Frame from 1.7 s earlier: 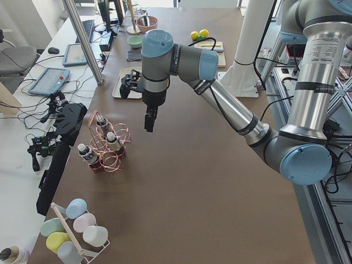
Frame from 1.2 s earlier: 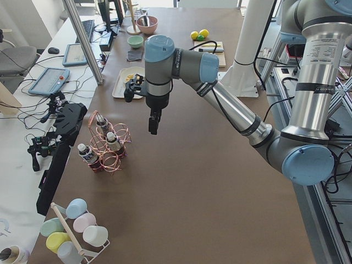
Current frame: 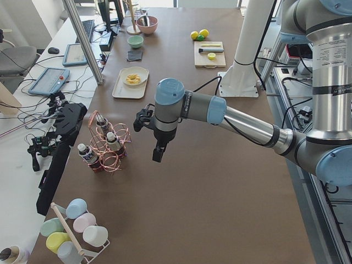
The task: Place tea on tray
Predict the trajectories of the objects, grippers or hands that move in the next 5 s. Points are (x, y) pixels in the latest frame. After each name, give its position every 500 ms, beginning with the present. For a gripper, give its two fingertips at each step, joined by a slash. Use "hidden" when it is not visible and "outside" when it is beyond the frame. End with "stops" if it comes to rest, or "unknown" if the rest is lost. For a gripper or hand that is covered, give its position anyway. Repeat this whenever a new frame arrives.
robot's left gripper: (159, 161)/(166, 143) (158, 165)/(167, 147) (163, 167)/(170, 148) (161, 165)/(169, 147) (141, 154)/(150, 138) (121, 141)/(130, 126) (113, 144)/(122, 130) (109, 143)/(117, 131) (109, 141)/(115, 133) (107, 140)/(112, 133) (108, 137)/(111, 132)
robot's right gripper: outside outside outside outside outside (181, 1)/outside stops

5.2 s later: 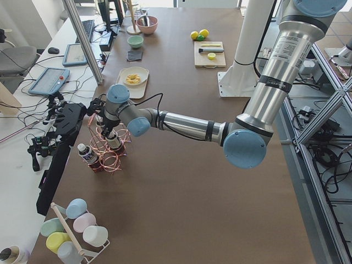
tea bottle with white cap: (115, 143) (110, 136) (119, 117) (129, 97) (155, 82) (174, 72) (182, 71) (184, 73) (186, 75) stops
robot's left gripper: (107, 136)/(110, 131) (100, 127)/(103, 122) (101, 107)/(104, 102) (120, 84)/(122, 79) (149, 67)/(149, 63) (170, 61)/(171, 57) (178, 61)/(179, 58) (180, 64)/(181, 62) (181, 65)/(182, 62) (181, 65)/(183, 57) (175, 65)/(178, 56)
robot's right gripper: (182, 3)/outside (182, 3)/outside (182, 3)/outside (182, 3)/outside (182, 4)/outside (182, 4)/outside (181, 4)/outside (181, 5)/(178, 0) (176, 4)/outside (165, 5)/(164, 2) (167, 14)/(167, 13)

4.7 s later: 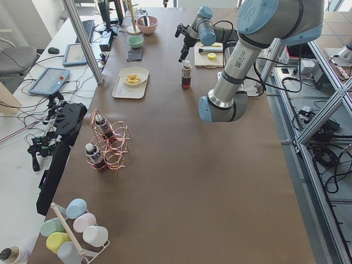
tea bottle with white cap: (186, 75) (186, 75) (186, 75) (186, 75) (186, 75) (183, 75) (161, 76) (140, 77) (128, 77) (126, 78) (124, 79)
robot's left gripper: (179, 63)/(181, 54) (171, 68)/(175, 59) (161, 82)/(166, 72) (152, 95)/(159, 85) (151, 99)/(158, 88) (151, 99)/(158, 88) (152, 101)/(159, 90) (154, 113)/(160, 102) (154, 116)/(160, 105) stops
robot's right gripper: (164, 8)/(163, 6) (170, 21)/(171, 20) (183, 43)/(184, 39) (190, 59)/(191, 53) (185, 67)/(186, 61) (184, 66)/(184, 63) (163, 61)/(164, 58) (135, 66)/(136, 63) (123, 69)/(125, 66) (121, 69)/(124, 63) (122, 54)/(125, 47)

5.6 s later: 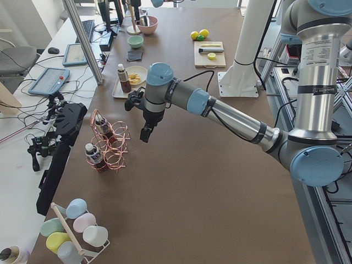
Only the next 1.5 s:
robot's left gripper: (146, 143)/(154, 128) (152, 157)/(161, 140) (153, 158)/(162, 141) (154, 159)/(163, 142)
robot's right gripper: (138, 24)/(136, 18) (155, 5)/(151, 0) outside outside

